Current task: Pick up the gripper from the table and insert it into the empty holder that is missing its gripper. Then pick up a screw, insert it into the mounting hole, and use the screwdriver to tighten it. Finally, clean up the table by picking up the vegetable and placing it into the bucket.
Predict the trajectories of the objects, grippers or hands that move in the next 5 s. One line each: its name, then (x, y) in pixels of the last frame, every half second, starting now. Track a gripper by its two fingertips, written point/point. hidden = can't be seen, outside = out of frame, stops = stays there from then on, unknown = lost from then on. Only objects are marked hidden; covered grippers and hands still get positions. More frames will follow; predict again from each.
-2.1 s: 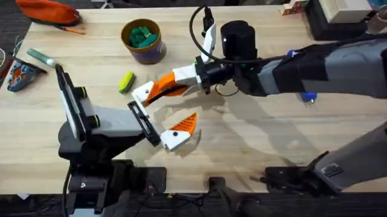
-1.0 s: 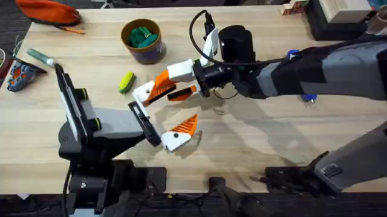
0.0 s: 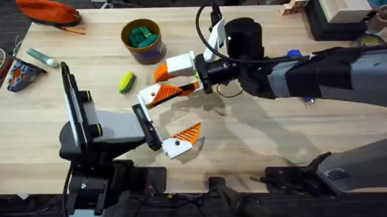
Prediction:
right gripper: (155, 81)/(172, 95) (167, 67)/(181, 79) (186, 54)/(197, 62) (225, 46)/(238, 46) (231, 59)/(254, 45) (233, 62)/(255, 49) (222, 53)/(233, 52) (213, 52)/(218, 55) (210, 60)/(214, 60) (207, 67)/(210, 66) (205, 70)/(208, 68)

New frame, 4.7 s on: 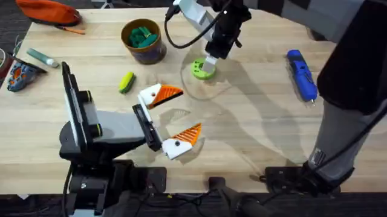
right gripper: (206, 70)/(209, 68) (205, 71)/(208, 69) (206, 73)/(209, 71) (206, 72)/(209, 70) (204, 70)/(207, 69) (203, 70)/(206, 69) (203, 71)/(207, 70) (204, 71)/(207, 70) (205, 71)/(209, 69) (206, 68)/(210, 67) (208, 61)/(212, 61)

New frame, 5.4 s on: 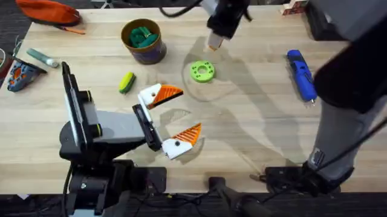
right gripper: (212, 49)/(215, 49) (221, 33)/(225, 34) (201, 43)/(206, 45) (181, 63)/(187, 64) (168, 74)/(174, 75) (156, 83)/(162, 84) (149, 88)/(154, 90) (150, 91)/(154, 92) (150, 94)/(155, 94) stops

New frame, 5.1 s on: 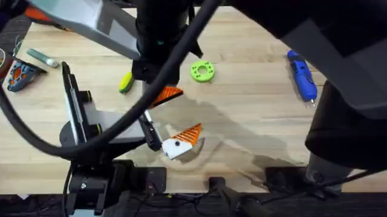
right gripper: (150, 94)/(154, 95) (150, 96)/(154, 96) (150, 96)/(154, 96) (150, 96)/(154, 96) (150, 96)/(154, 96) (150, 96)/(154, 96) (150, 96)/(154, 96) (150, 97)/(154, 96) (150, 98)/(154, 96) (149, 101)/(154, 96) (150, 105)/(154, 95)

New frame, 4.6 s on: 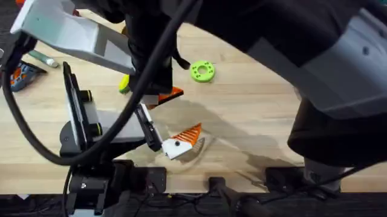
right gripper: (149, 101)/(154, 96) (150, 106)/(154, 94) (151, 110)/(154, 92) (153, 110)/(157, 87) (163, 91)/(169, 70) (179, 72)/(191, 52) (203, 55)/(228, 33) (241, 59)/(275, 31) (260, 65)/(295, 44) (258, 71)/(289, 48) (254, 75)/(282, 49)

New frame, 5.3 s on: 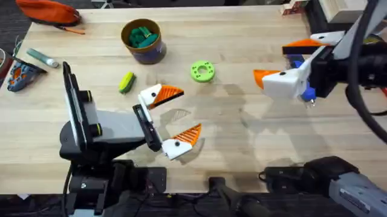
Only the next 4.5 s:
orange gripper finger: (166, 95) (175, 110) stops
small black screw: (154, 95) (161, 111) stops
left gripper: (184, 92)/(201, 123) (192, 105)/(193, 107) stops
right gripper: (254, 75)/(282, 49) (254, 75)/(282, 49) (254, 75)/(282, 49) (259, 74)/(292, 54) (295, 47)/(326, 40) (308, 51)/(346, 49) (294, 58)/(330, 56) (288, 64)/(320, 61) stops

